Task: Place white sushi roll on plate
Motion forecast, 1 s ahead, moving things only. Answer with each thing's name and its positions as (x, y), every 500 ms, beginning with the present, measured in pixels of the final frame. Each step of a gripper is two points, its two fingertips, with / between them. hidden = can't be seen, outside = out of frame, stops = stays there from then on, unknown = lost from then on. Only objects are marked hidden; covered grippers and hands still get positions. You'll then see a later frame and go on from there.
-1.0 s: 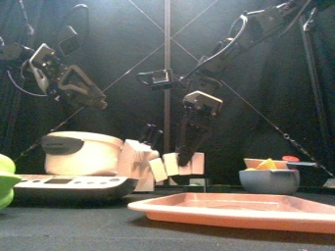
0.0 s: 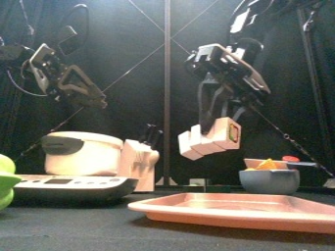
white sushi roll: (209, 139) (230, 147) (238, 163)
left gripper: (106, 105)/(105, 97) (103, 101)/(102, 93) (101, 101)/(99, 92)
right gripper: (205, 134)/(222, 133) (218, 144)/(244, 144) (222, 161)/(256, 160)

